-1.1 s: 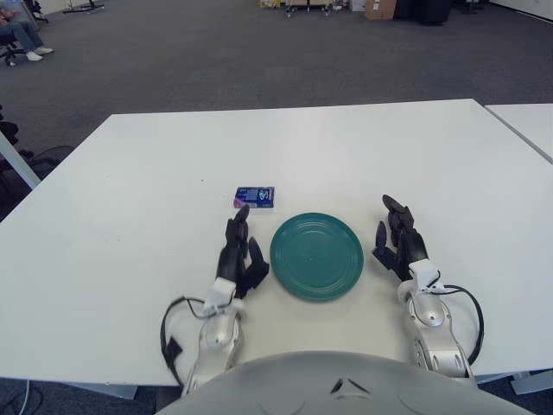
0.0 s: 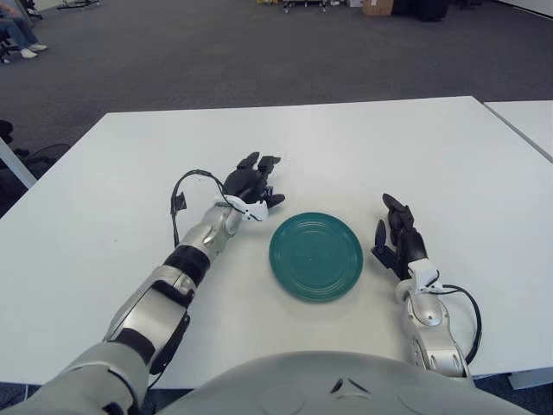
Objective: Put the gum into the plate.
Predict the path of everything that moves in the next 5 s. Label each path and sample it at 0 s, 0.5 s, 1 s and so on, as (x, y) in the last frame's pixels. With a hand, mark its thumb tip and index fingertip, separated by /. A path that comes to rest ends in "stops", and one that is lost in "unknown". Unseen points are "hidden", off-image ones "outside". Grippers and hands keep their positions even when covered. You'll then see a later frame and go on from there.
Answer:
blue gum pack: (254, 197) (254, 197) (254, 197) (254, 195) hidden (253, 192) (250, 189) (249, 181) (255, 179) (264, 179) (272, 181)
left robot hand: (284, 197)/(280, 159) (276, 209)/(277, 180) (275, 207)/(278, 181) (267, 203)/(276, 183) (260, 200)/(273, 187) (257, 201)/(270, 193) (254, 199)/(267, 193) (251, 191)/(265, 183) (256, 188)/(270, 178) (262, 186)/(277, 174) (270, 189)/(286, 176)
right robot hand: (381, 220)/(384, 194) (382, 221)/(385, 195) (385, 223)/(388, 197) (390, 224)/(393, 197) (395, 224)/(397, 197) stops

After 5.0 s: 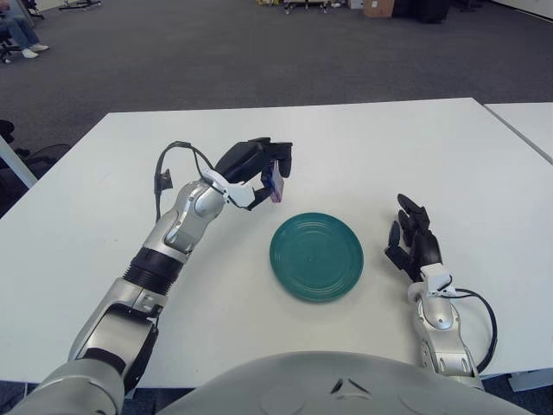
blue gum pack: (272, 181) (301, 192) (311, 212) (315, 234) (318, 243) (324, 246) (342, 254) (347, 256) stops
left robot hand: (270, 189)/(286, 176) (297, 203)/(313, 189) (307, 223)/(325, 209) (313, 245)/(333, 230) (320, 262)/(338, 235) (322, 272)/(351, 219) (320, 273)/(352, 202) (307, 249)/(318, 184) (291, 220)/(277, 166) (263, 225)/(248, 186) (250, 215)/(243, 192)
right robot hand: (395, 221)/(398, 195) (393, 221)/(396, 194) (392, 220)/(395, 194) (391, 220)/(394, 194) (391, 220)/(394, 194) (390, 220)/(393, 193) (390, 220)/(393, 193) (389, 219)/(392, 193) (387, 219)/(390, 193) (386, 220)/(389, 195) (385, 223)/(387, 197)

